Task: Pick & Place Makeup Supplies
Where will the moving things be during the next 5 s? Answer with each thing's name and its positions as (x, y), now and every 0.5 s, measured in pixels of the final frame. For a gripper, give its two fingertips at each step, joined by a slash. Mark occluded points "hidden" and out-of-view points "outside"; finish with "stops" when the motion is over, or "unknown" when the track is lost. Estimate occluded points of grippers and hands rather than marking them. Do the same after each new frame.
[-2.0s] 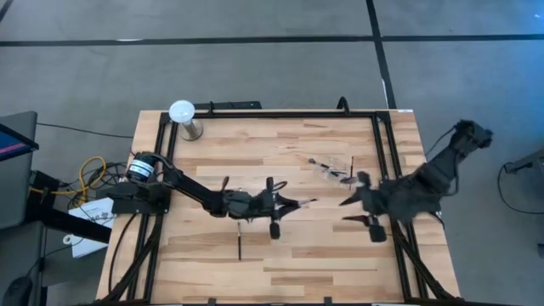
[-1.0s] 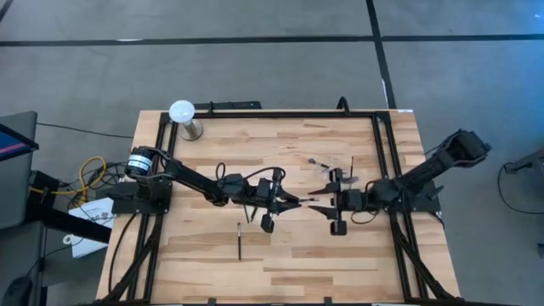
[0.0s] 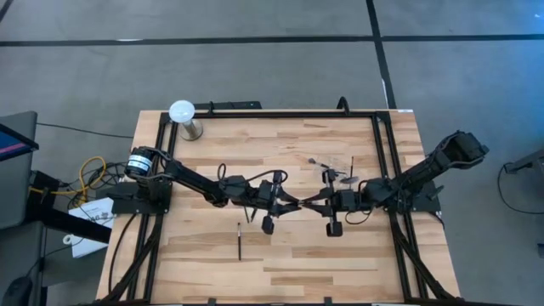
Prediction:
pink-tipped makeup brush: (301, 201) (318, 188) (341, 167) (345, 168) (341, 173) (340, 173) hidden hidden hidden hidden hidden
thin silver-tipped makeup brush: (256, 205) (256, 205) (256, 205) (256, 205) (256, 205) hidden hidden (256, 205) (257, 204) (259, 198) (261, 189)
thin brown makeup brush: (245, 206) (245, 206) (245, 206) (245, 206) (245, 206) hidden hidden hidden (243, 206) (238, 206) (229, 207)
robot's left gripper: (302, 202)/(301, 207) (299, 178)/(302, 186) (299, 180)/(302, 189) (300, 188)/(301, 196) (288, 201)/(289, 208) (268, 198)/(271, 202) (253, 203)/(257, 207) (256, 199)/(259, 202) (256, 200)/(259, 203) (266, 205)/(266, 205) (267, 207)/(267, 207)
robot's right gripper: (303, 205)/(302, 203) (310, 186)/(311, 185) (337, 160)/(338, 159) (339, 161)/(340, 160) (336, 167)/(339, 165) (328, 175)/(331, 170) (323, 184)/(326, 178) (321, 183)/(324, 178) (321, 183)/(324, 178) (309, 190)/(312, 184) (291, 201)/(292, 195)

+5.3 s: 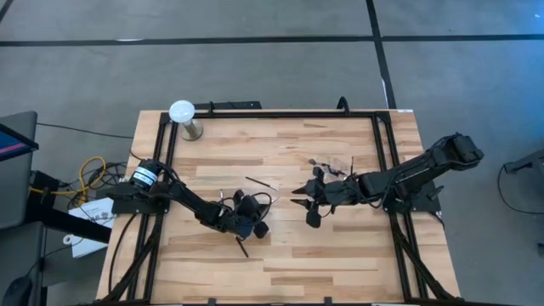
robot's right gripper: (291, 199)/(292, 193) (291, 198)/(292, 192) (290, 198)/(292, 191) (290, 198)/(291, 192) (290, 203)/(290, 197) (284, 216)/(284, 208) (274, 209)/(276, 200) (270, 216)/(269, 207) (268, 211)/(267, 203) (268, 210)/(268, 207) (269, 212)/(268, 210)

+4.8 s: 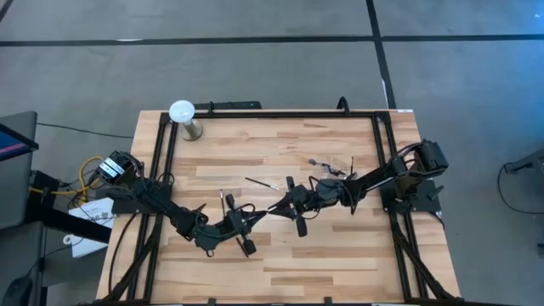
slim black makeup brush: (261, 215) (262, 216) (262, 216) (264, 210) (303, 193) (342, 177) (353, 173) (345, 176) (342, 176) stops
robot's left gripper: (266, 213)/(266, 213) (267, 214)/(267, 215) (266, 213)/(267, 213) (267, 205)/(269, 208) (262, 195)/(266, 202) (260, 189)/(265, 196) stops
robot's right gripper: (268, 210)/(268, 208) (269, 212)/(268, 210) (269, 212)/(268, 211) (269, 212)/(269, 212) (280, 202)/(280, 202) (340, 165)/(340, 165) (367, 168)/(367, 168) (356, 178)/(358, 176) (347, 181)/(352, 176) (344, 182)/(349, 177) (339, 183)/(343, 177)

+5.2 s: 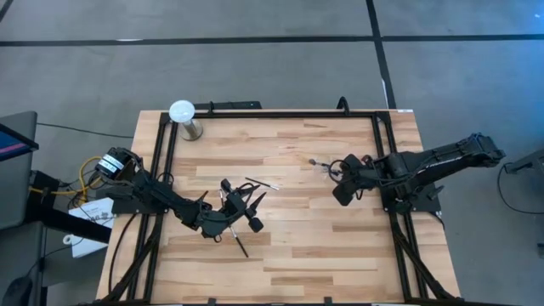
robot's right gripper: (337, 183)/(341, 177) (336, 183)/(341, 177) (332, 183)/(336, 178) (329, 183)/(333, 178) (310, 193)/(312, 186) (291, 205)/(293, 199) (289, 207)/(290, 201) (293, 204)/(294, 197) stops

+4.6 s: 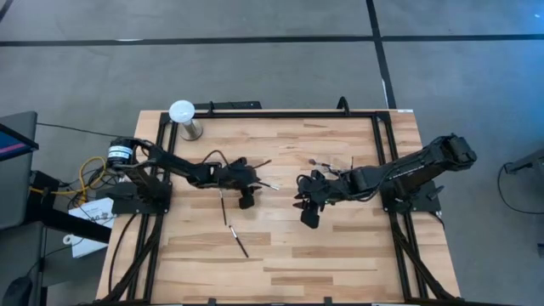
thin silver-tipped makeup brush: (262, 184) (262, 185) (263, 188) (264, 189) (264, 190) (264, 194) (263, 198) (263, 201) (265, 201) (281, 191) (306, 174)
robot's left gripper: (260, 181)/(261, 187) (261, 185)/(262, 189) (260, 193)/(260, 194) (263, 192)/(264, 196) (263, 195)/(263, 195) (264, 201)/(264, 202) (265, 200)/(265, 201) (265, 201)/(265, 201) (265, 202)/(265, 203) (264, 194)/(265, 199) (264, 193)/(265, 198)
robot's right gripper: (293, 205)/(295, 199) (293, 204)/(294, 198) (286, 210)/(287, 204) (277, 209)/(278, 203) (277, 208)/(278, 202) (275, 205)/(276, 199) (276, 199)/(277, 193) (274, 205)/(274, 198) (274, 202)/(274, 201) (287, 198)/(287, 198) (319, 173)/(319, 173)

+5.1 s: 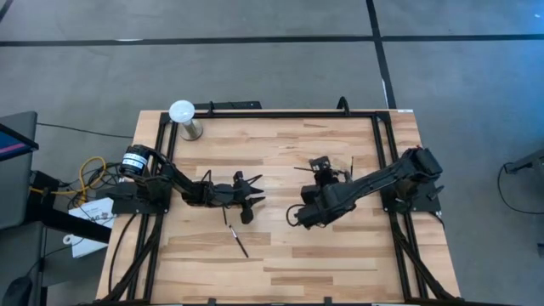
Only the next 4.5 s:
thin silver-tipped makeup brush: (311, 170) (326, 158) (330, 159) hidden (329, 160) stops
thick black makeup brush with silver ferrule: (239, 241) (239, 241) (239, 241) (239, 241) (239, 241) (239, 241) (242, 239) (250, 232) (258, 225) (261, 223)
robot's left gripper: (264, 193)/(265, 198) (263, 193)/(265, 198) (263, 193)/(265, 198) (264, 195)/(265, 200) (267, 218)/(265, 223) (238, 235)/(236, 241) (237, 234)/(235, 239) (252, 233)/(252, 234) (260, 224)/(260, 225) (258, 222)/(258, 223)
robot's right gripper: (321, 169)/(321, 169) (342, 157)/(342, 157) (343, 158)/(342, 156) (337, 161)/(336, 155) (314, 189)/(313, 181) (299, 216)/(298, 209) (286, 217)/(286, 209) (283, 213)/(283, 205) (284, 222)/(285, 215) (267, 226)/(267, 220)

